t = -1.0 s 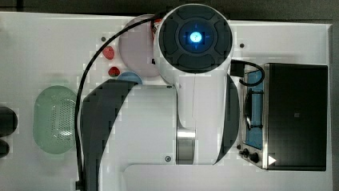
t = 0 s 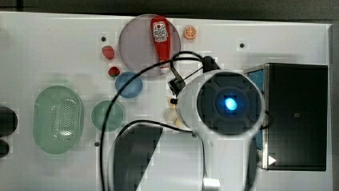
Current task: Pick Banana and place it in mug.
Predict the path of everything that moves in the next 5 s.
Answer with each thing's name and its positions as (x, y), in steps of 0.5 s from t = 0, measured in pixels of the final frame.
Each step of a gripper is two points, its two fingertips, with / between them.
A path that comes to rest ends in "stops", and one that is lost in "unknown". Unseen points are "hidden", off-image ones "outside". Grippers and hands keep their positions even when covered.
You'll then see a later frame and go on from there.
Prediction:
peeled yellow toy banana: (174, 113) hidden hidden hidden hidden hidden hidden hidden (101, 119) (100, 120) hidden
gripper: (198, 121)/(178, 93) (188, 122)/(173, 101) (185, 122)/(172, 104) (180, 126)/(167, 110) (175, 121)/(167, 112) (177, 117)/(172, 109) (190, 123)/(183, 112) (168, 120)/(161, 109) (105, 128)/(97, 119) (88, 128)/(82, 119) (102, 127)/(98, 118)

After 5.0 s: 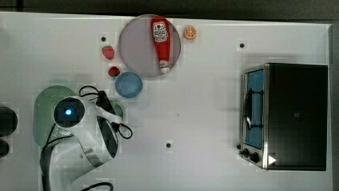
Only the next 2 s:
gripper: (103, 128)/(99, 118) (105, 130)/(96, 109) (101, 127)/(91, 104) (137, 110)/(121, 81) (204, 109)/(187, 75)

